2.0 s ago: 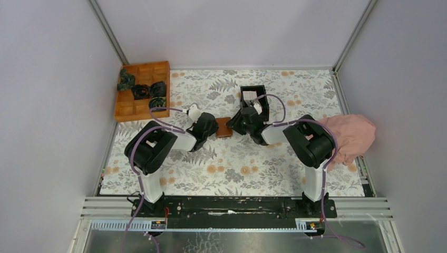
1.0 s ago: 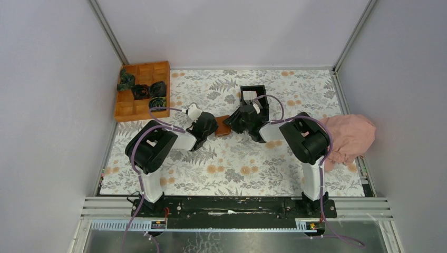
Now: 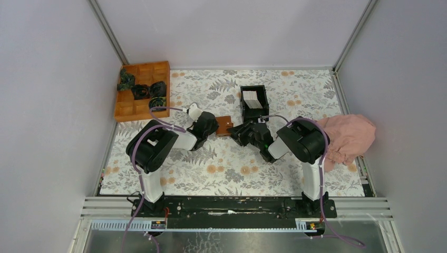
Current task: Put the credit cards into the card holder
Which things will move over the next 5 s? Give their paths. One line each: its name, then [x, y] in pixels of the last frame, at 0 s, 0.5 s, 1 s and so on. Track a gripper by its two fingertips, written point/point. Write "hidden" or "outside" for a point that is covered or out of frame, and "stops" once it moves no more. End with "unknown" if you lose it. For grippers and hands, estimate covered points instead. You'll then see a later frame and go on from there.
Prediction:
robot's right gripper: [228, 129]/[230, 134] [235, 128]/[238, 132] [234, 122]/[237, 127] [231, 122]/[234, 125] stops

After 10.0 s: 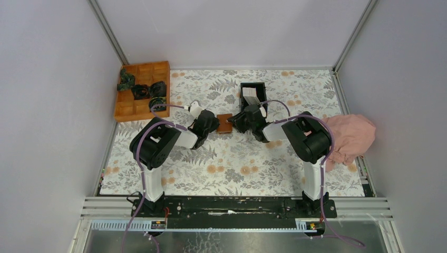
robot's right gripper: [229, 120]/[232, 124] [229, 121]/[231, 124] [229, 121]/[231, 124] [229, 121]/[231, 124] [228, 122]/[230, 125] [228, 121]/[230, 124] [226, 123]/[228, 126] [227, 128]/[228, 132] [234, 128]/[237, 132] [236, 124]/[238, 128] [235, 123]/[236, 126]

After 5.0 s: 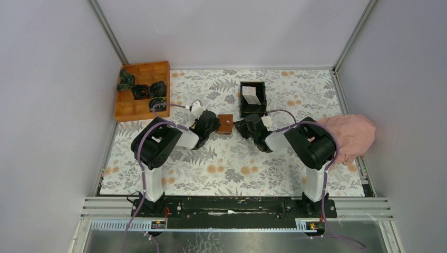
robot's right gripper: [235, 123]/[237, 126] [233, 122]/[234, 124] [231, 120]/[233, 123] [228, 119]/[231, 122] [227, 118]/[229, 121] [226, 118]/[229, 121] [228, 119]/[229, 122] [228, 120]/[230, 124] [229, 120]/[231, 125] [231, 119]/[233, 124] [232, 116]/[234, 121]

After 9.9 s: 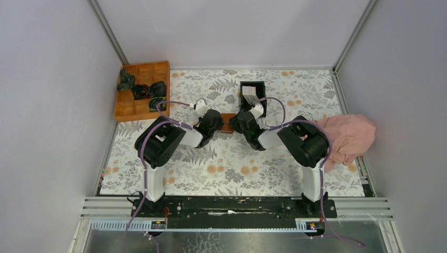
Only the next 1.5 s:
robot's left gripper: [219, 121]/[219, 121] [219, 121]/[219, 121] [218, 121]/[221, 120] [202, 135]/[214, 130]

